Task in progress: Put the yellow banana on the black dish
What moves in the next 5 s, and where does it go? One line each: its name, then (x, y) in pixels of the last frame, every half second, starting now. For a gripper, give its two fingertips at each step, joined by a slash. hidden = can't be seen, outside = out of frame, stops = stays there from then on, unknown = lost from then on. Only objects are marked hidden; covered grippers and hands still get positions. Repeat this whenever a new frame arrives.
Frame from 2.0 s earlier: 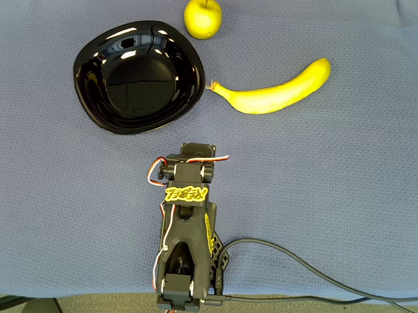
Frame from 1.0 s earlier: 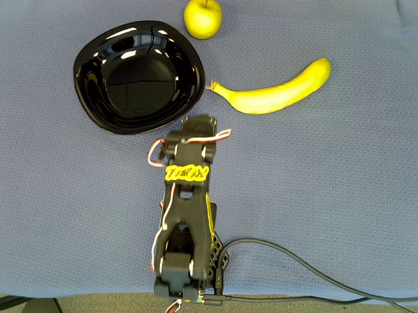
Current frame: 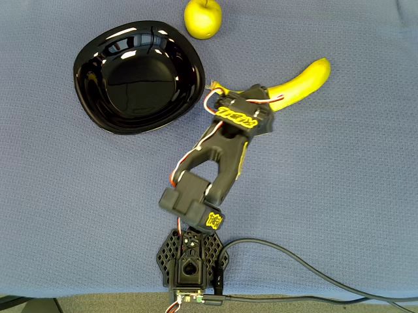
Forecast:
yellow banana: (274, 96) (274, 96) (274, 96) (274, 96) (274, 96) (274, 96) (275, 96) (274, 95) (269, 93) (273, 92) (279, 88)
black robot gripper: (246, 124)/(242, 106) (266, 119)/(261, 93) (274, 117)/(268, 83) (274, 116)/(269, 80) (270, 116)/(264, 80) (270, 115)/(264, 80) (270, 114)/(265, 86) (268, 111)/(263, 90) (262, 110)/(258, 87) (265, 108)/(261, 85) (268, 104)/(266, 80)

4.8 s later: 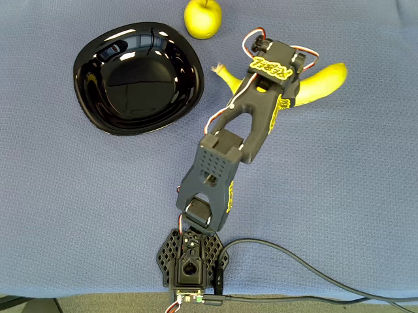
yellow banana: (282, 91) (274, 84) (254, 76) (176, 93) (146, 101) (142, 93) (133, 90) (129, 89) (130, 90) (133, 94) (137, 95)
black robot gripper: (272, 107)/(270, 83) (262, 100)/(260, 76) (243, 95)/(240, 68) (174, 110)/(168, 85) (147, 117)/(140, 93) (141, 109)/(135, 86) (133, 107)/(127, 84) (130, 107)/(123, 81) (136, 106)/(127, 76) (143, 106)/(133, 73) (150, 112)/(143, 80)

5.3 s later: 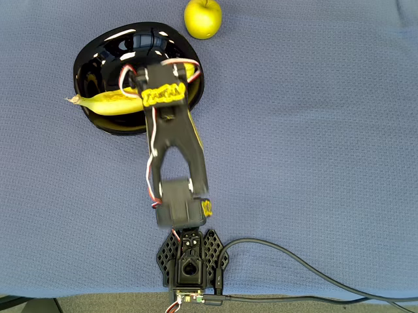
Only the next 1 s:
black robot gripper: (167, 126)/(161, 98) (185, 147)/(184, 132) (190, 160)/(190, 153)

